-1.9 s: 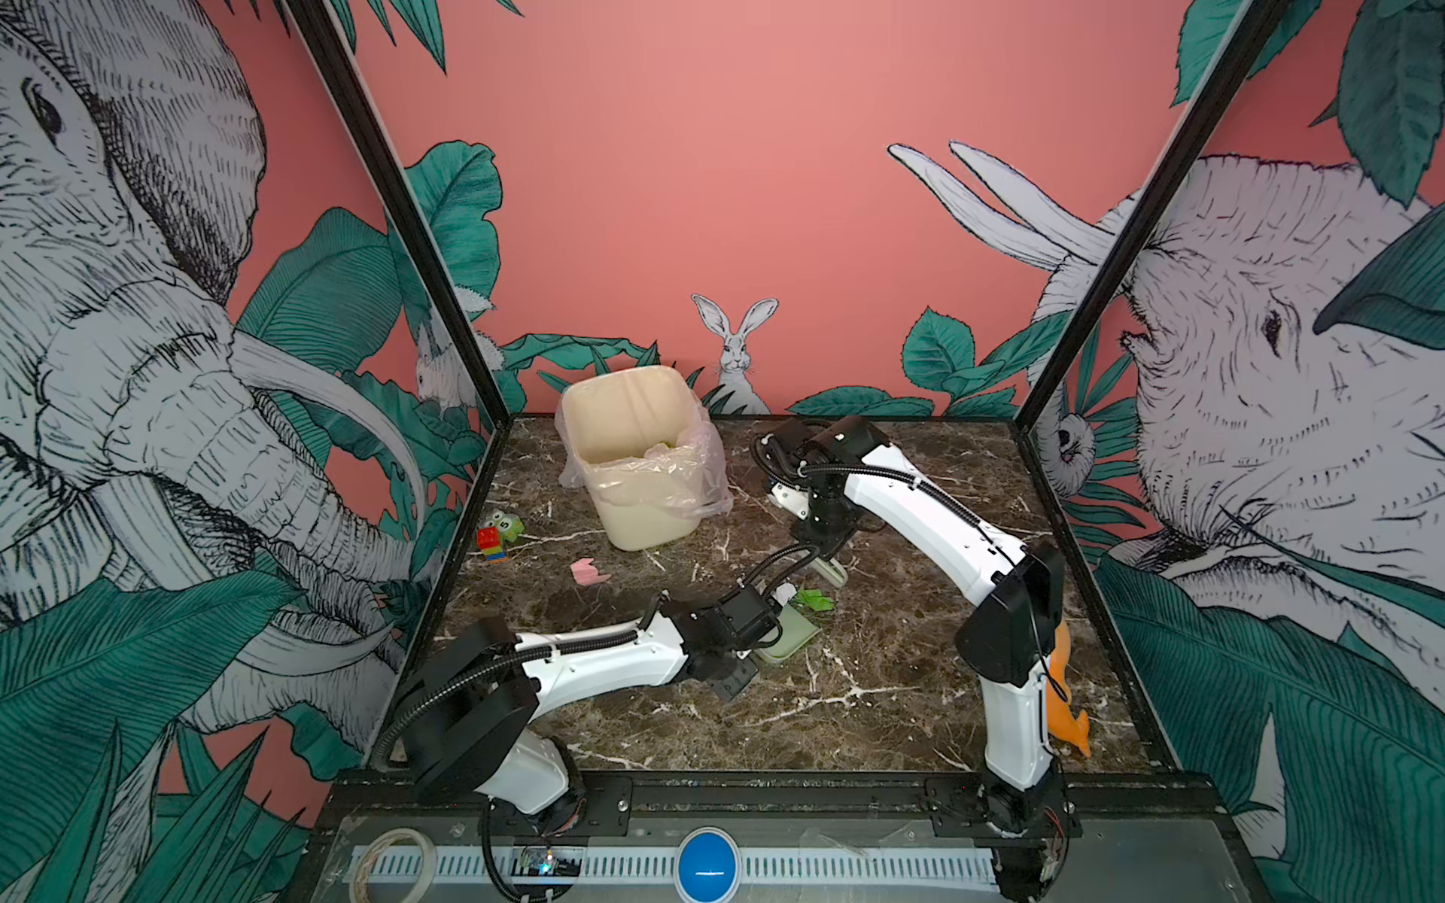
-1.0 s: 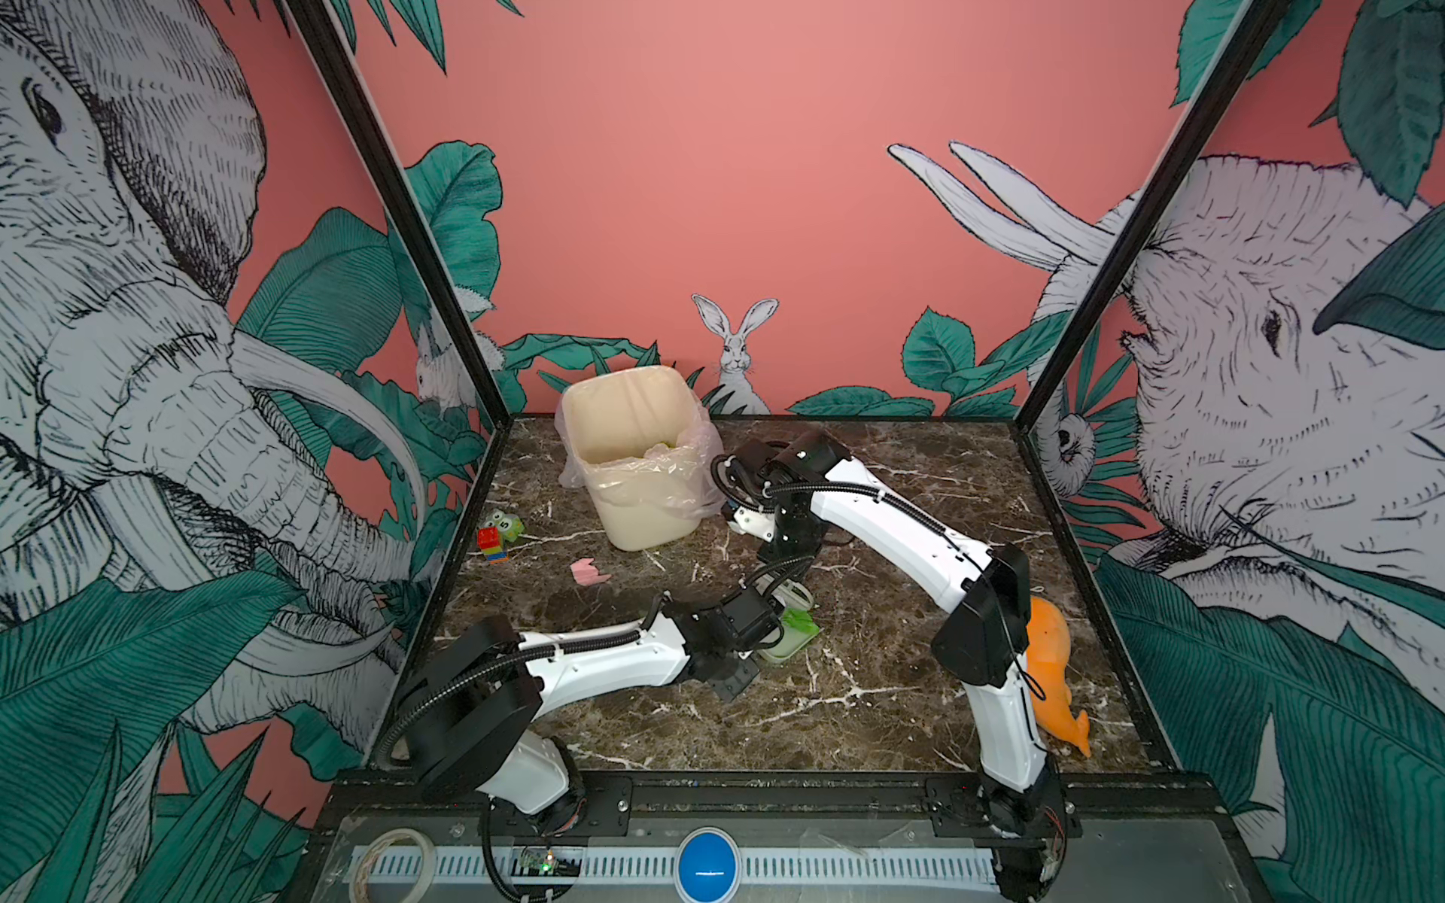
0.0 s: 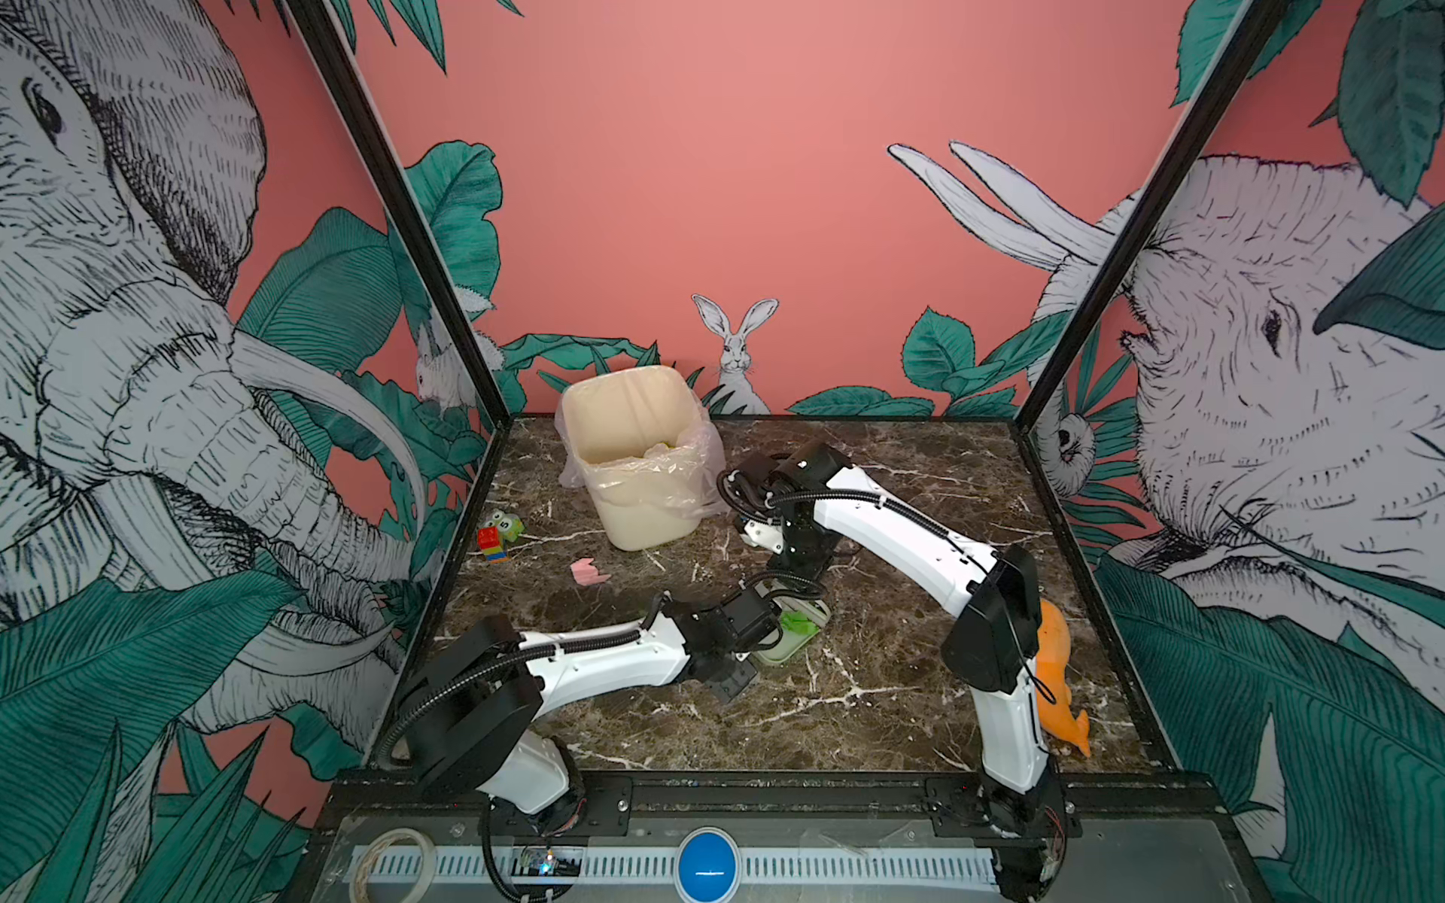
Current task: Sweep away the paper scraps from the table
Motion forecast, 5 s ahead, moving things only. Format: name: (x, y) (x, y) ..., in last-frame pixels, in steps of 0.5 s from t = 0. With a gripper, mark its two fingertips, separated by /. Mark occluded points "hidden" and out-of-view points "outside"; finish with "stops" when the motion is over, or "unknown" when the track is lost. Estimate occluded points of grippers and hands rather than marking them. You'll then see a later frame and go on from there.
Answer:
pale green dustpan: (781, 637) (781, 636) (780, 625) (779, 605) (781, 564) (771, 523) (745, 480) (671, 438) (605, 422) (594, 413) (596, 405)
pale green hand brush: (804, 603) (801, 602) (817, 582) (839, 553) (865, 558) stops
green paper scrap: (797, 623) (790, 629) (790, 619) (790, 600) (792, 560) (784, 523) (763, 481) (686, 430) (627, 413) stops
robot's left gripper: (725, 665)/(730, 670) (725, 665)/(729, 670) (725, 658)/(730, 663) (725, 640)/(730, 645) (725, 604)/(730, 609) (714, 575)/(720, 581) (689, 540)/(695, 545) (625, 498)/(633, 501) (569, 480)/(577, 482) (562, 461)/(569, 465) (554, 450)/(560, 455)
robot's right gripper: (803, 586)/(804, 584) (796, 591)/(797, 589) (822, 563)/(823, 562) (854, 544)/(856, 544) (883, 552)/(884, 552) stops

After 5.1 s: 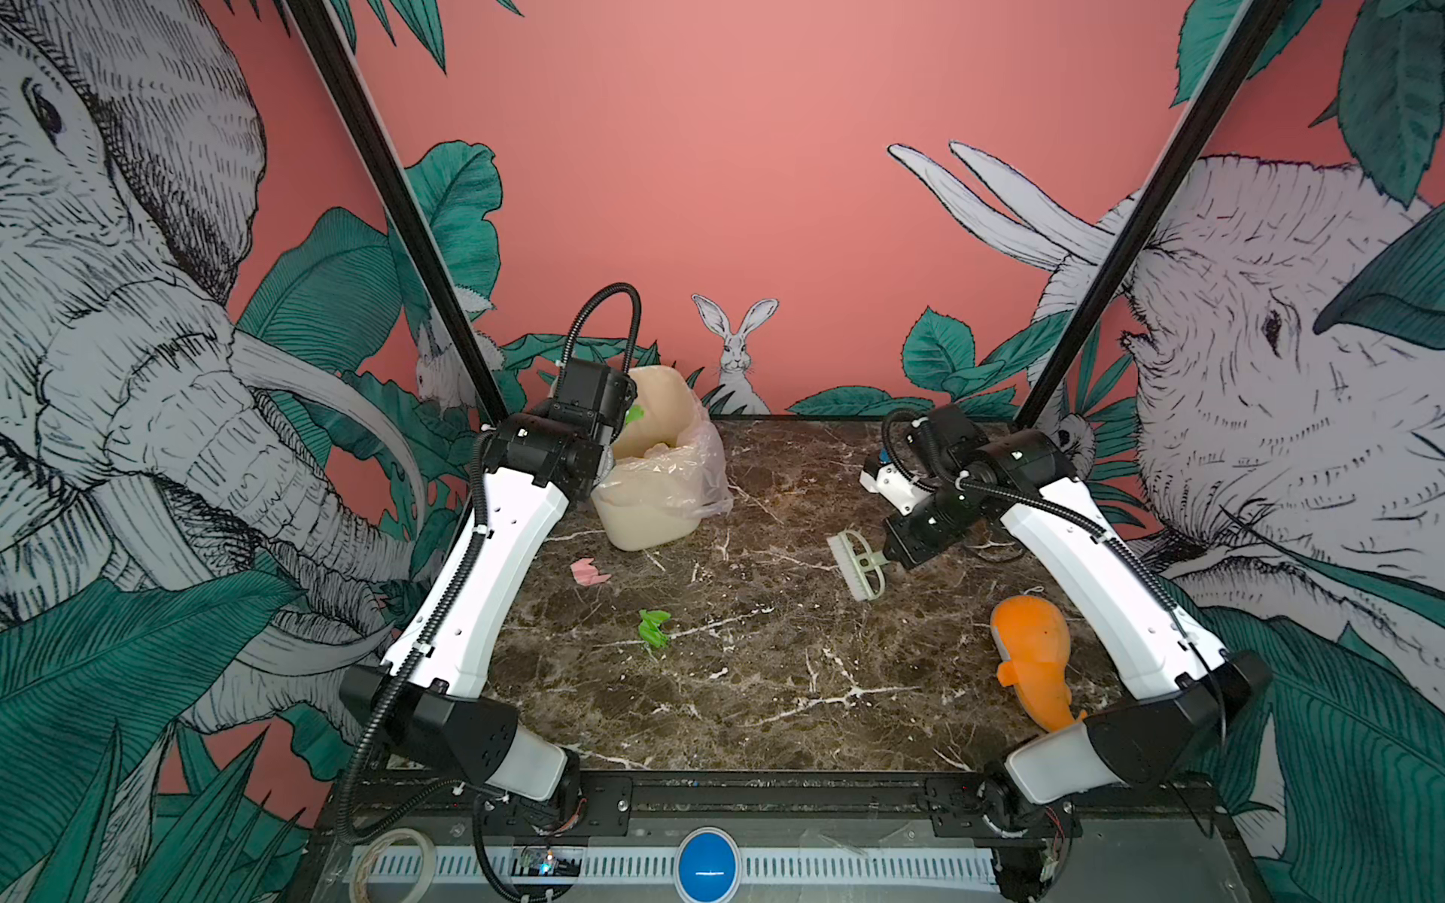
pale green dustpan: (596, 404) (603, 399) (611, 396) (617, 399) (621, 390) (638, 370) (655, 430) (668, 491) (666, 496) (676, 507) (689, 519)
pale green hand brush: (863, 562) (861, 563) (860, 566) (855, 575) (853, 571) (853, 569) (795, 602) (726, 630) (672, 624) (710, 616) (770, 607)
green paper scrap: (655, 628) (655, 628) (655, 628) (655, 628) (655, 628) (655, 628) (655, 628) (656, 628) (659, 630) (713, 626) (781, 621)
robot's left gripper: (555, 450)/(561, 455) (574, 435)/(577, 441) (574, 425)/(576, 432) (578, 425)/(579, 432) (571, 411)/(572, 417) (583, 408)/(587, 414) (620, 507)/(626, 512) (623, 554)/(630, 558) (619, 560)/(625, 564) (625, 562)/(631, 567) (637, 576)/(643, 580)
robot's right gripper: (886, 555)/(887, 554) (885, 556)/(887, 555) (885, 556)/(886, 555) (881, 564)/(882, 564) (879, 561)/(880, 560) (879, 561)/(880, 560) (856, 584)/(857, 584) (751, 622)/(752, 622) (694, 616)/(695, 616) (713, 612)/(714, 612) (799, 605)/(801, 605)

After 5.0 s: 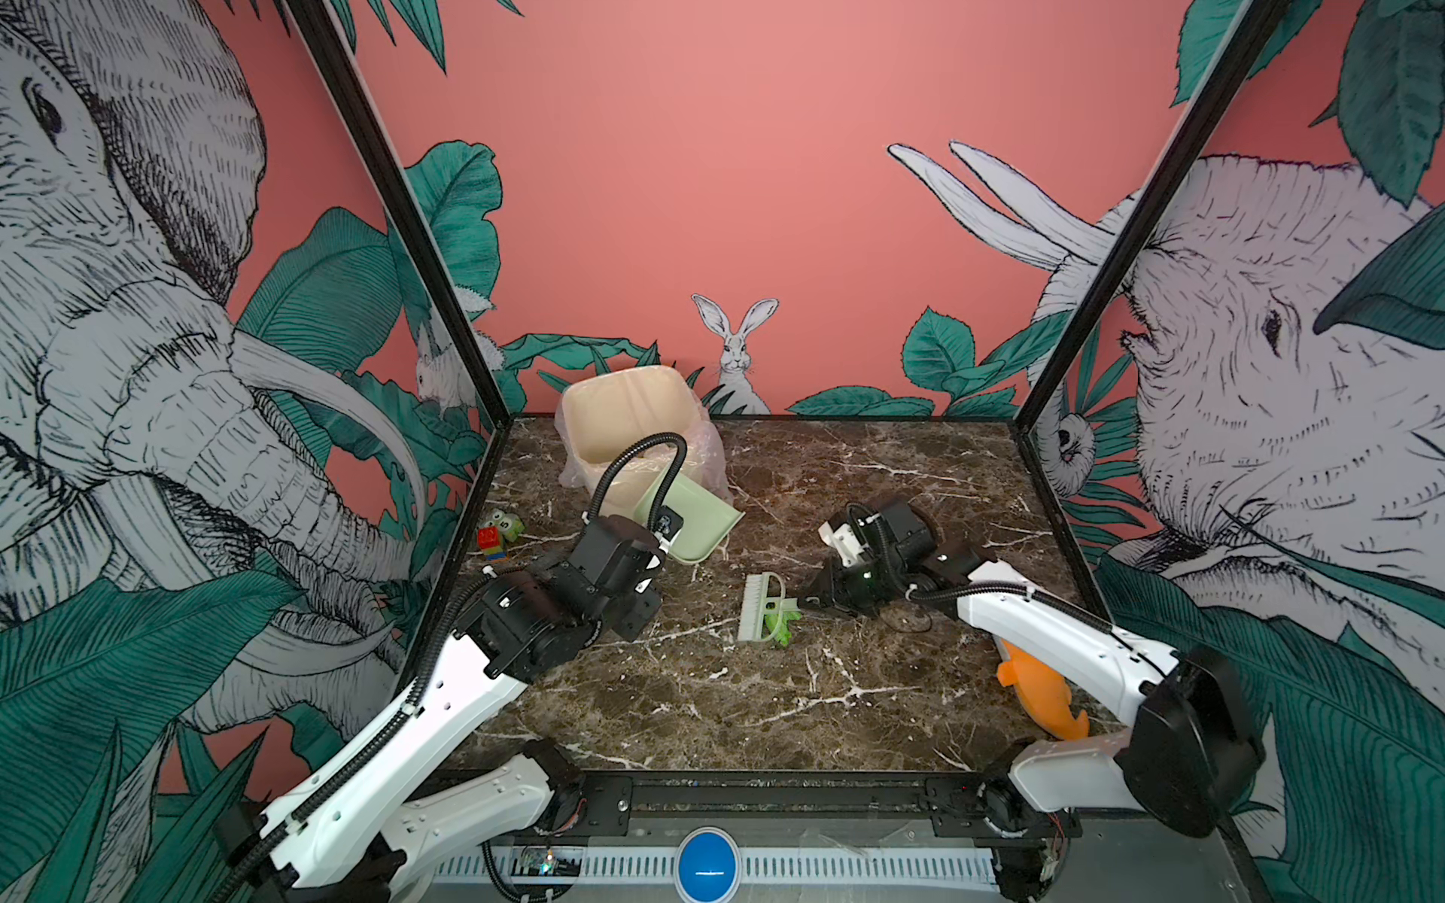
pale green dustpan: (689, 519) (698, 537) (719, 562) (753, 604) (776, 645) (784, 664) (786, 666) stops
pale green hand brush: (770, 607) (776, 620) (828, 619) (873, 618) (900, 617) (902, 613) (885, 618) (875, 623) stops
green paper scrap: (781, 621) (789, 627) (824, 637) stops
robot's left gripper: (637, 576)/(643, 580) (644, 588)/(650, 593) (660, 603)/(666, 608) (698, 648)/(703, 653) (721, 673)/(725, 678) (728, 687)/(732, 693) stops
robot's right gripper: (799, 605)/(801, 605) (801, 612)/(802, 612) (865, 625)/(867, 625) (903, 610)/(905, 610) (919, 595)/(920, 594) (914, 603)/(915, 603) (895, 603)/(896, 603) (886, 608)/(887, 607) (895, 601)/(896, 600) (878, 608)/(879, 607) (877, 606)/(878, 605)

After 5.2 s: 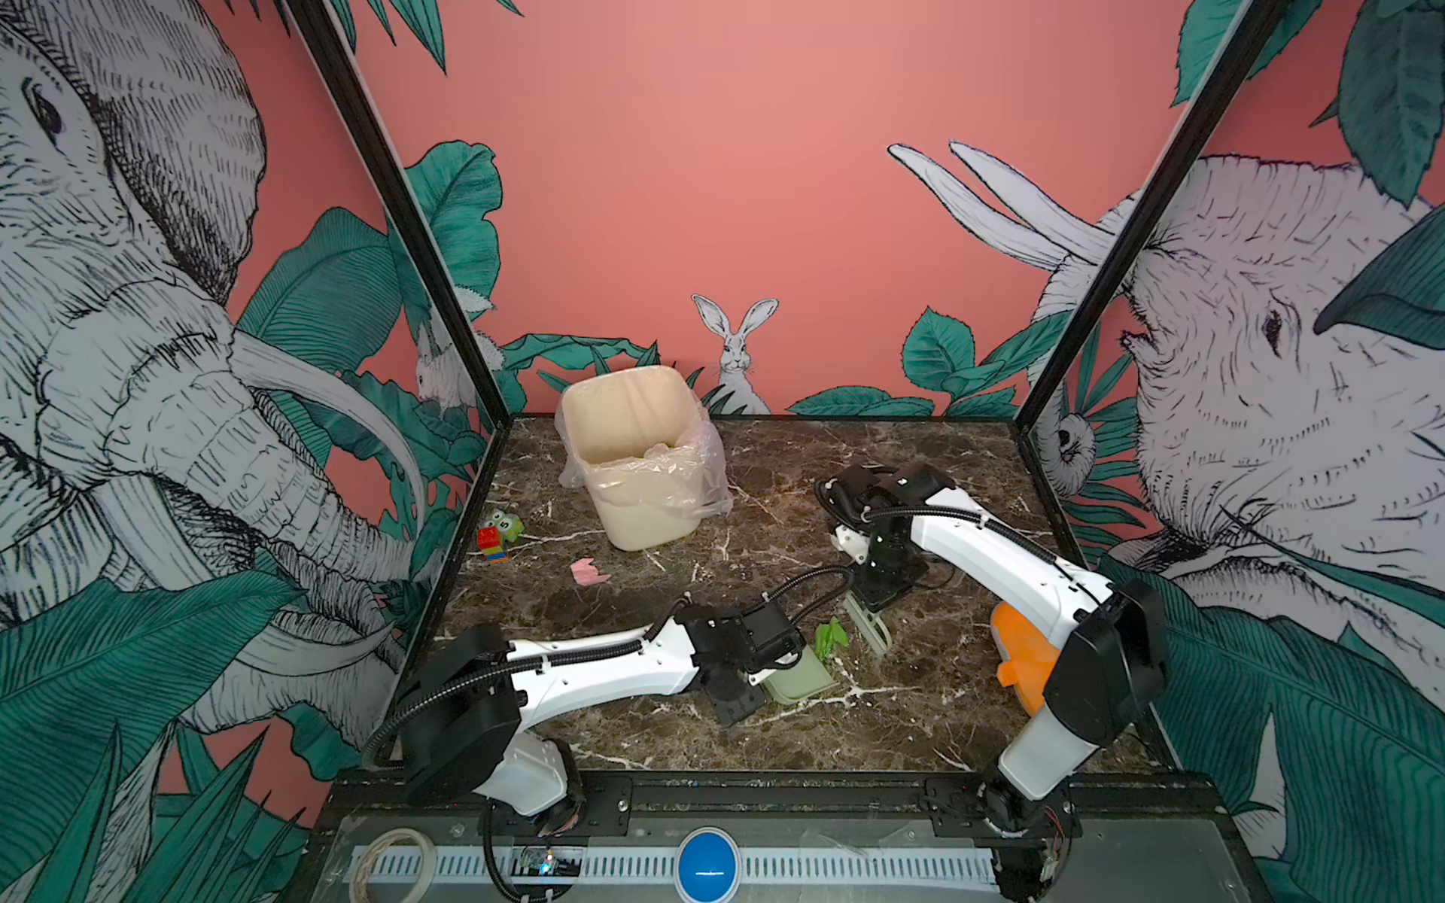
pale green dustpan: (795, 675) (798, 672) (799, 670) (800, 667) (801, 658) (795, 636) (781, 582) (754, 520) (700, 461) (610, 422) (594, 411)
pale green hand brush: (869, 621) (841, 626) (825, 631) (825, 633) (824, 618) (851, 578) (882, 580) stops
green paper scrap: (831, 639) (820, 649) (812, 655) (808, 655) (796, 652) (789, 633) (774, 578) (750, 521) (698, 467) (616, 433) (619, 427)
robot's left gripper: (736, 691)/(740, 697) (737, 690)/(741, 696) (742, 686)/(746, 692) (738, 688)/(742, 694) (743, 679)/(746, 685) (737, 664)/(741, 670) (728, 622)/(733, 628) (702, 574)/(708, 579) (652, 520)/(659, 524) (582, 487)/(590, 489) (571, 461)/(578, 465)
robot's right gripper: (875, 606)/(876, 605) (830, 617)/(831, 616) (846, 607)/(847, 606) (828, 622)/(829, 621) (831, 613)/(832, 613) (872, 568)/(874, 567) (907, 583)/(908, 583) stops

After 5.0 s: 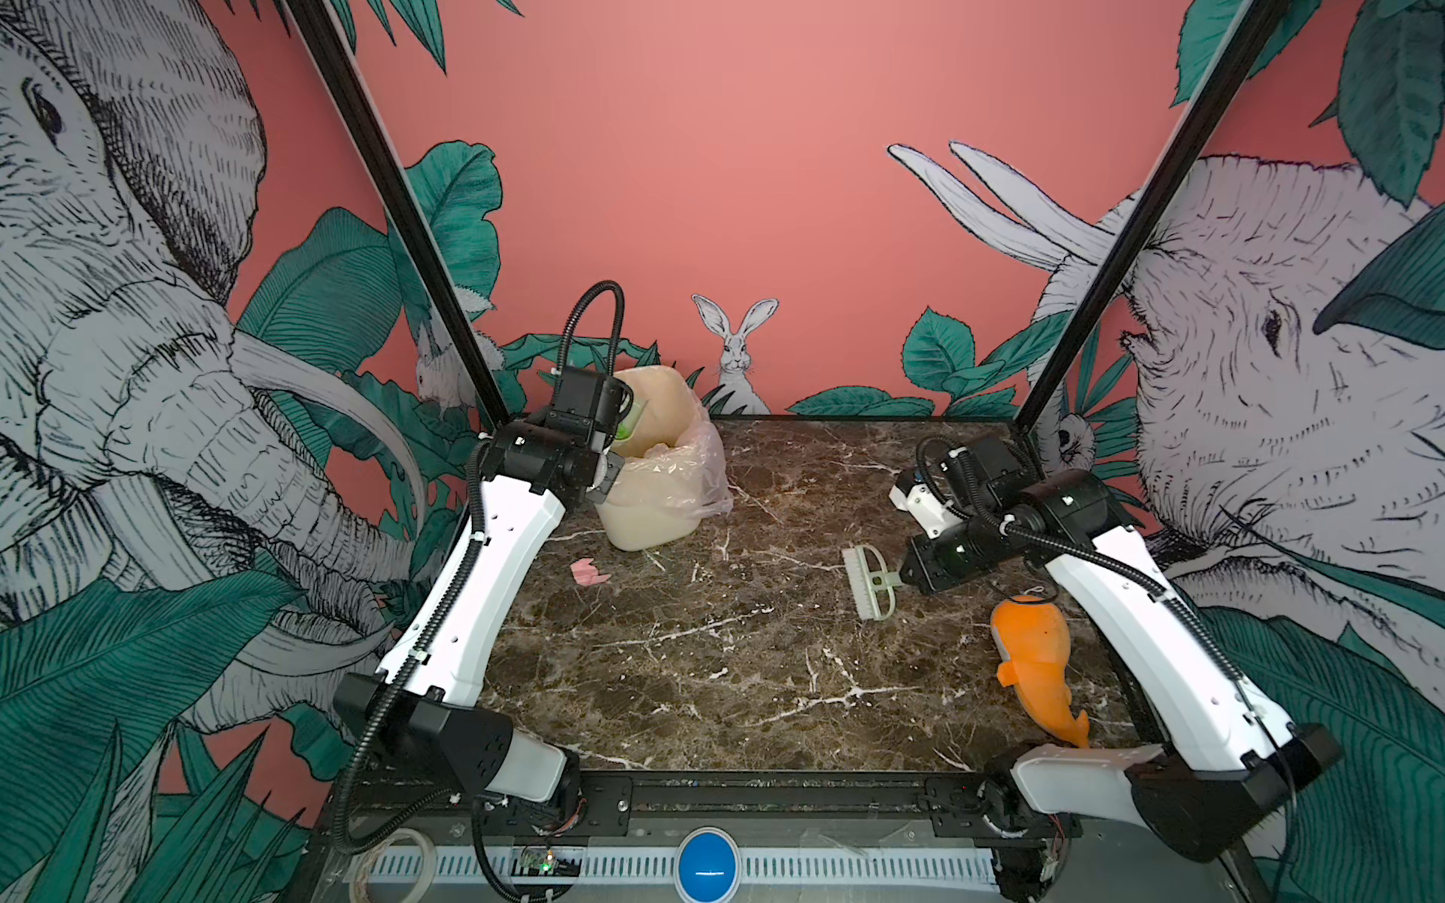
pale green dustpan: (594, 411) (589, 393) (605, 389) (616, 391) (617, 400) (610, 378) (606, 362) (612, 419) (616, 452) stops
pale green hand brush: (876, 580) (874, 582) (872, 584) (870, 585) (867, 588) (862, 596) (817, 602) (721, 605) (644, 602) (594, 589) (583, 582)
robot's left gripper: (571, 461)/(578, 465) (553, 436)/(559, 442) (569, 432)/(572, 438) (573, 417)/(574, 423) (579, 422)/(579, 428) (570, 419)/(571, 425) (574, 421)/(580, 427) (578, 508)/(585, 512) (578, 519)/(586, 523) stops
robot's right gripper: (902, 577)/(904, 576) (901, 578)/(902, 577) (900, 577)/(902, 577) (898, 578)/(900, 577) (896, 584)/(897, 583) (897, 594)/(898, 594) (864, 605)/(866, 605) (755, 622)/(756, 621) (669, 604)/(670, 604) (623, 591)/(623, 591) (619, 580)/(619, 581)

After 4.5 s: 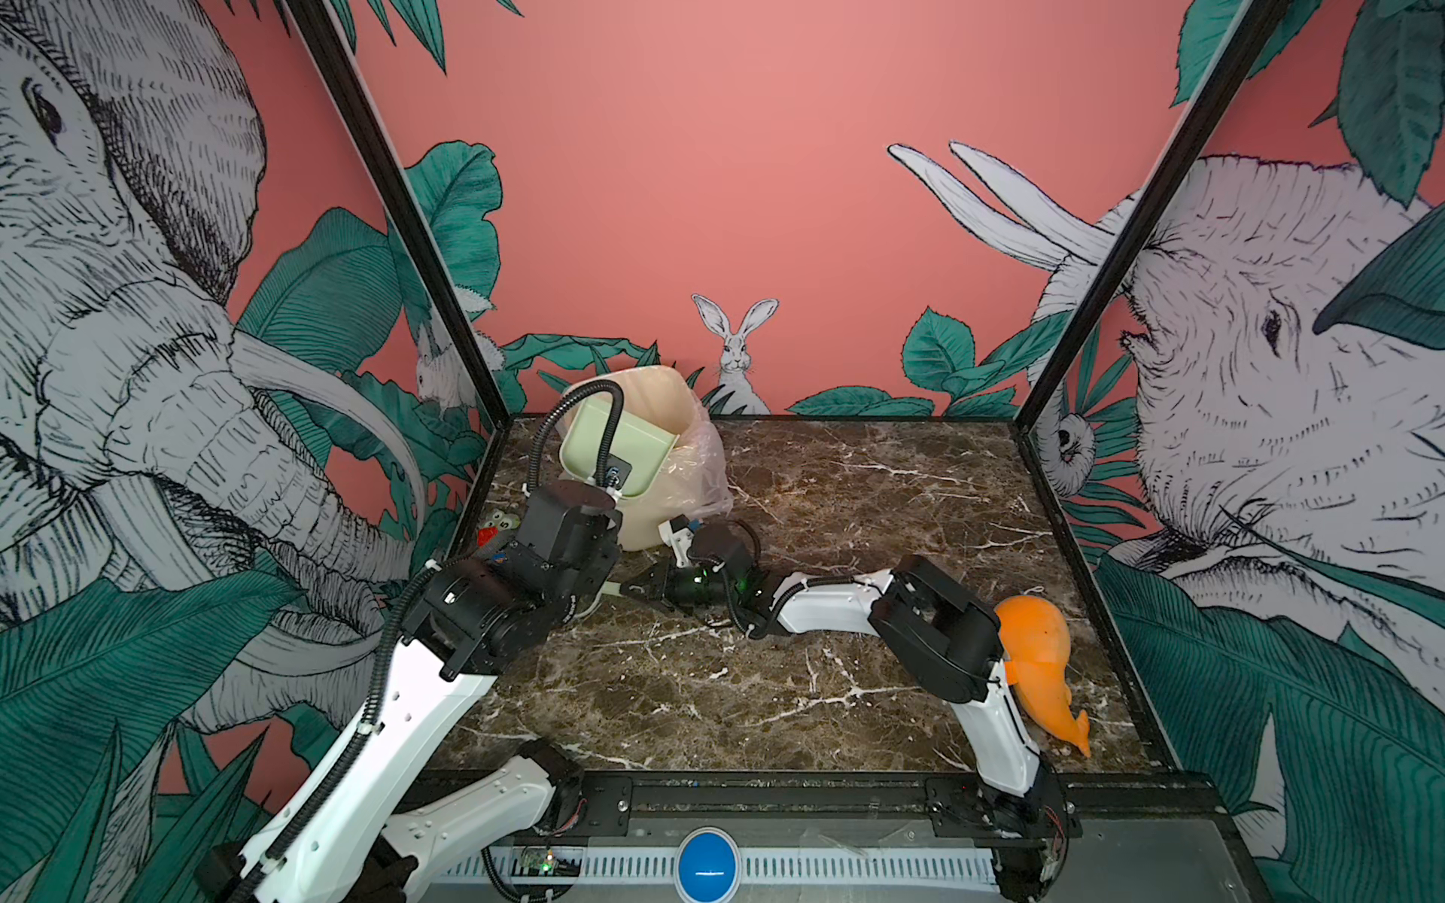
pale green dustpan: (614, 449) (614, 449) (619, 456) (624, 463) (629, 478) (635, 490) (666, 523) (717, 569) (757, 616) (769, 652) (773, 662)
pale green hand brush: (594, 589) (583, 582) (610, 584) (647, 588) (644, 595) (742, 616) (824, 592) (851, 590) (863, 588) (858, 585) (850, 594)
pink paper scrap: hidden hidden hidden (655, 598) (646, 596) (755, 609) (807, 623) stops
robot's left gripper: (579, 519)/(586, 523) (579, 520)/(586, 524) (579, 520)/(586, 524) (586, 529)/(593, 533) (591, 544)/(598, 548) (596, 556)/(603, 560) (615, 576)/(621, 580) (670, 619)/(675, 624) (700, 652)/(704, 657) (715, 676)/(720, 682) (724, 684)/(728, 690)
robot's right gripper: (623, 591)/(624, 591) (619, 580)/(619, 581) (630, 588)/(631, 589) (690, 606)/(691, 606) (662, 595)/(663, 595) (769, 618)/(770, 619) (851, 605)/(852, 606) (878, 582)/(879, 582) (882, 580)/(883, 580) (869, 573)/(870, 572) (855, 574)/(856, 574)

